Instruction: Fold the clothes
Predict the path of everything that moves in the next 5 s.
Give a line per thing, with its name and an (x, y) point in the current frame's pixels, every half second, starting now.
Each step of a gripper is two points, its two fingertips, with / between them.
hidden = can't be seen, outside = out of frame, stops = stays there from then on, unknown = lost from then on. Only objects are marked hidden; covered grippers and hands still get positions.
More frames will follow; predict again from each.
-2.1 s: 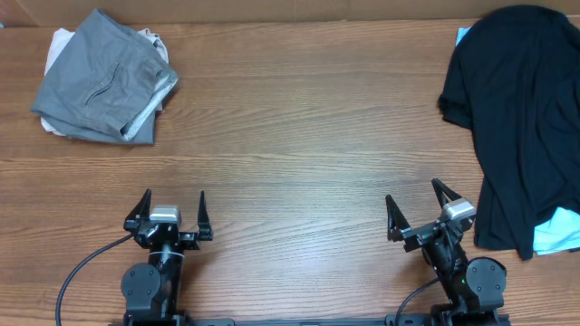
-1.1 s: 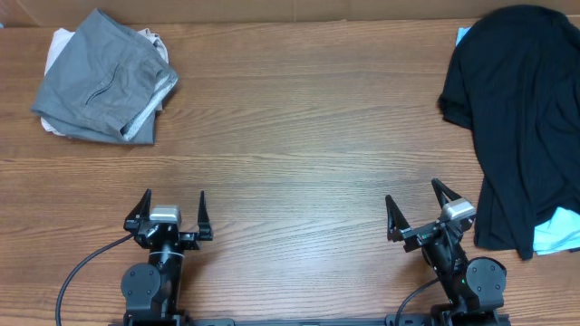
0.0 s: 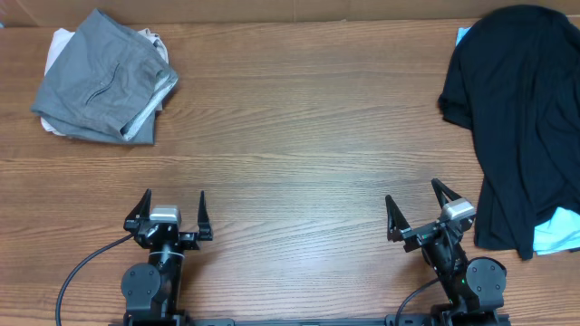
robot's left gripper: (151, 191)/(201, 192) (154, 187)/(204, 190) (164, 176)/(210, 189) (181, 179)/(222, 195) (187, 170)/(229, 186) (187, 94)/(232, 109) (187, 72)/(230, 80) (198, 79)/(234, 83) (207, 94)/(237, 92) stops
robot's right gripper: (389, 196)/(433, 180) (389, 196)/(433, 180) (387, 197)/(430, 180) (385, 198)/(427, 182) (387, 181)/(429, 168) (393, 134)/(441, 129) (397, 66)/(448, 58) (438, 54)/(478, 55) (433, 88)/(454, 88) (442, 97)/(459, 97) (459, 100)/(460, 100)

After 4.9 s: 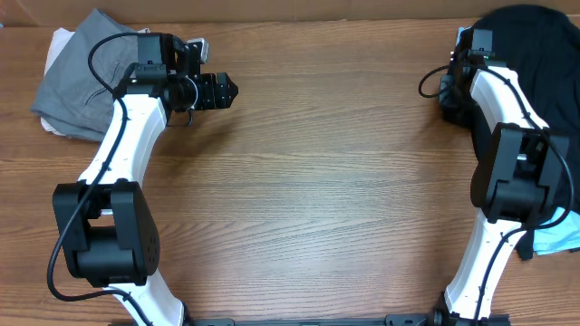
black t-shirt: (524, 122) (523, 123) (506, 131) (455, 148) (389, 169) (350, 181) (350, 181) (350, 181) (325, 172) (275, 152) (266, 148)
robot's left gripper: (207, 92)/(235, 89) (213, 77)/(235, 75) (174, 33)/(201, 26) (130, 33)/(161, 24) (142, 46)/(176, 39) (266, 52)/(303, 67) (294, 95)/(322, 109) (300, 104)/(315, 110) (248, 88)/(248, 88) (148, 95)/(173, 86) (189, 71)/(218, 63)
robot's right gripper: (461, 100)/(461, 100) (440, 82)/(440, 82) (395, 64)/(396, 64) (260, 129)/(260, 129) (252, 130)/(275, 115) (418, 45)/(449, 52) (421, 69)/(448, 76) (421, 68)/(445, 74) (411, 71)/(430, 76) (382, 59)/(404, 62) (375, 74)/(394, 76)

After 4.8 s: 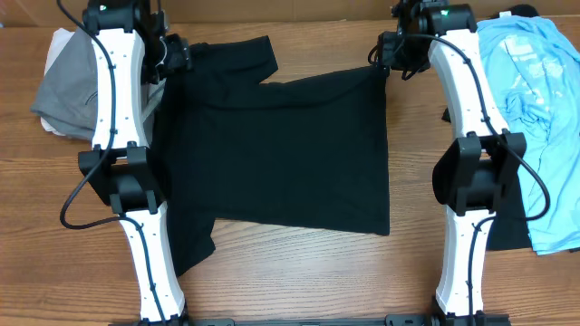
black t-shirt: (266, 148) (266, 148) (268, 145) (295, 132) (302, 129) (302, 129) (302, 129) (302, 129) (302, 129) (303, 129) (307, 125)
robot's left gripper: (165, 77)/(193, 69) (223, 69)/(252, 64) (224, 68)/(253, 64) (220, 53)/(249, 48) (211, 52)/(243, 45) (189, 40)/(246, 27) (198, 123)/(245, 106) (189, 183)/(231, 155) (193, 252)/(217, 220) (205, 248)/(214, 236) (217, 189)/(217, 189)
robot's right gripper: (378, 61)/(399, 63) (372, 71)/(389, 74) (380, 60)/(380, 60) (429, 41)/(439, 45) (423, 9)/(461, 27) (470, 47)/(520, 74) (424, 171)/(462, 203) (414, 178)/(447, 209) (412, 181)/(445, 210) (412, 187)/(444, 215) (414, 197)/(436, 216)

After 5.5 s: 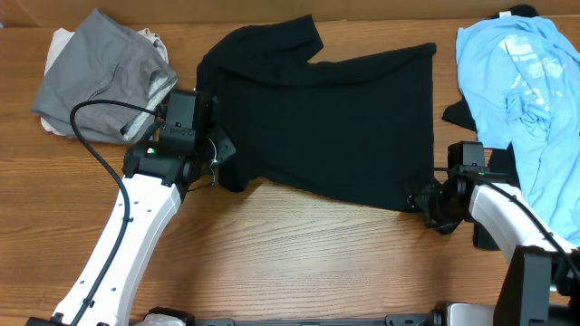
black t-shirt: (312, 121) (320, 124) (325, 123) (322, 118) (322, 118) (322, 118) (322, 118) (323, 120) (328, 131) (325, 132) (310, 135)
robot's left gripper: (217, 144)/(217, 144) (209, 136)/(210, 136) (196, 144)/(196, 144) (213, 109)/(213, 108) (215, 97)/(233, 87) (207, 124)/(251, 116) (244, 149)/(244, 149) (231, 163)/(231, 163) (218, 199)/(218, 199) (244, 64)/(260, 65) (247, 94)/(256, 95)
robot's right gripper: (411, 204)/(427, 220) (430, 207)/(430, 207) (446, 182)/(446, 182) (438, 144)/(438, 144) (430, 125)/(446, 136) (423, 132)/(450, 150) (396, 137)/(430, 156) (397, 148)/(428, 165) (394, 182)/(428, 203) (410, 122)/(452, 142) (412, 111)/(455, 129)

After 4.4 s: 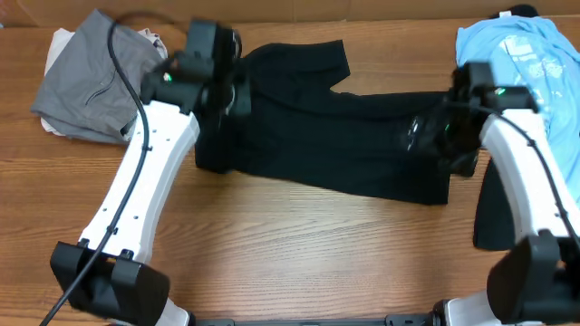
black t-shirt: (328, 131) (313, 135) (299, 138) (291, 142) (290, 144) (290, 144) (290, 144) (290, 143) (291, 143) (293, 145) (297, 144)
robot's left gripper: (232, 92)/(246, 91) (248, 96)/(258, 97) (233, 120)/(233, 120) (212, 150)/(213, 150) (211, 74)/(236, 72) (261, 57)/(286, 57) (275, 64)/(291, 62) (276, 65)/(276, 65) (232, 52)/(232, 52) (210, 56)/(210, 56) (208, 57)/(208, 57)
robot's right gripper: (404, 141)/(445, 163) (412, 113)/(455, 132) (412, 111)/(455, 129) (412, 117)/(455, 136) (411, 105)/(455, 119) (407, 112)/(450, 124) (407, 97)/(450, 110) (411, 79)/(449, 91) (393, 79)/(423, 88) (395, 78)/(417, 85) (408, 76)/(411, 77)

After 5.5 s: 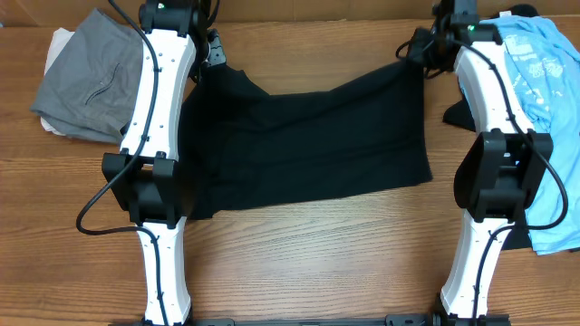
black t-shirt: (300, 141) (297, 149) (296, 155) (296, 157) (300, 154) (304, 152) (306, 150) (301, 151) (296, 152) stops
robot's left gripper: (200, 67)/(200, 67) (184, 88)/(184, 88) (186, 132)/(186, 132) (167, 161)/(196, 160) (155, 66)/(202, 52) (157, 58)/(205, 42) (157, 57)/(205, 42) (157, 60)/(205, 44) (181, 132)/(224, 123) (205, 161)/(239, 155) (231, 161)/(232, 161)
robot's right gripper: (420, 54)/(420, 54) (429, 91)/(429, 92) (438, 110)/(438, 110) (413, 137)/(441, 147) (410, 147)/(427, 153) (435, 138)/(435, 138) (374, 121)/(375, 121) (298, 141)/(312, 141) (361, 88)/(404, 95) (365, 86)/(408, 92) (377, 99)/(390, 101)

